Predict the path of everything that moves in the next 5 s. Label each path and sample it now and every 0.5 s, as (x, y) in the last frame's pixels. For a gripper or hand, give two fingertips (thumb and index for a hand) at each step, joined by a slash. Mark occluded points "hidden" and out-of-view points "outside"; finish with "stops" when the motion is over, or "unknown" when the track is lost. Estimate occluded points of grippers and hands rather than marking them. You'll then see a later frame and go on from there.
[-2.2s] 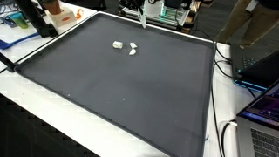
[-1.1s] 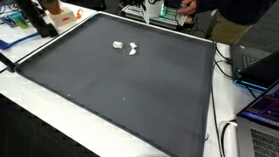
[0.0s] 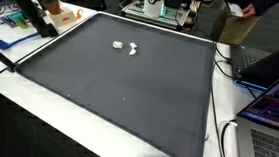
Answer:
white plastic scraper: (235, 10) (273, 14) hidden hidden hidden hidden hidden hidden hidden hidden hidden
gripper: outside (100, 9)/(117, 6) (106, 6)/(123, 8) (105, 7)/(120, 11) (108, 9)/(123, 13) (109, 10)/(126, 14) (120, 18)/(137, 22) (125, 30)/(140, 34) (122, 33)/(137, 38) (120, 36)/(135, 39) (121, 43)/(138, 43)

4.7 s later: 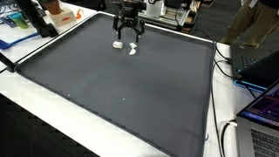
gripper: (121, 40)/(137, 43) (120, 41)/(137, 40) (120, 39)/(136, 36) (117, 33)/(134, 31) (114, 37)/(132, 38) (123, 33)/(142, 35) (122, 31)/(141, 34) (124, 31)/(143, 34) (120, 28)/(139, 32) (123, 26)/(143, 31) (124, 26)/(144, 31)

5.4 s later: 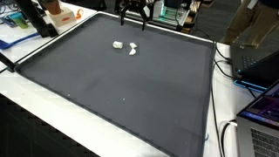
gripper: (123, 25)/(142, 30) (123, 26)/(142, 30) (121, 24)/(141, 28) (116, 25)/(136, 29) (116, 25)/(135, 29) (109, 30)/(127, 35) (107, 36)/(124, 41) (108, 42)/(124, 48) (108, 46)/(124, 53) (96, 37)/(114, 43) (80, 26)/(100, 30)

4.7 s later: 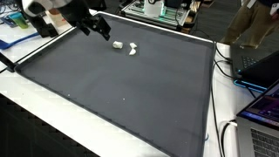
white plastic scraper: (275, 10) hidden hidden hidden (277, 15) (261, 11) (221, 2) (187, 3) (153, 1) (150, 0) (150, 0)
human hand: (275, 13)/(272, 17) outside outside outside (275, 19)/(276, 23) (260, 14)/(260, 19) (223, 2)/(218, 7) (190, 1)/(189, 6) (158, 2)/(155, 7) (154, 0)/(150, 3) (171, 4)/(170, 8)
gripper: (89, 34)/(107, 38) (79, 22)/(99, 26) (81, 22)/(101, 25) (93, 20)/(111, 23) (101, 4)/(120, 2) (102, 2)/outside outside outside outside outside outside

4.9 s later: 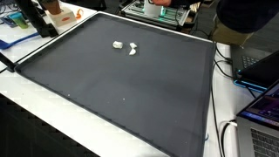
white plastic scraper: (150, 0) hidden hidden (145, 2) (146, 2) (139, 7) (132, 14) (128, 22) (123, 30) (121, 34) (120, 36)
human hand: (153, 0)/(152, 2) (219, 17)/(219, 22) outside outside outside outside outside outside outside outside outside
gripper: outside outside outside outside outside (144, 4)/(144, 4) (121, 17)/(122, 17) (121, 20)/(122, 20) (122, 29)/(123, 30) (121, 33)/(121, 33) (121, 36)/(121, 36)

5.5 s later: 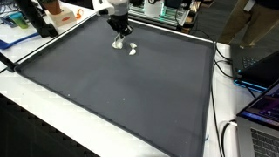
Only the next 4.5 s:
white plastic scraper: (119, 39) (119, 40) (118, 41) (116, 42) (112, 41) (111, 38) (120, 27) (128, 18) (132, 15) (150, 1)
white dough piece: (115, 44) (115, 44) (114, 44) hidden hidden (91, 24) stops
gripper: (121, 37)/(121, 37) (122, 37)/(122, 38) (120, 40)/(120, 40) (116, 42)/(117, 43) (110, 42)/(111, 43) (110, 41)/(111, 42) (120, 25)/(121, 25) (128, 17)/(129, 17) (132, 15)/(132, 15) (148, 1)/(149, 1)

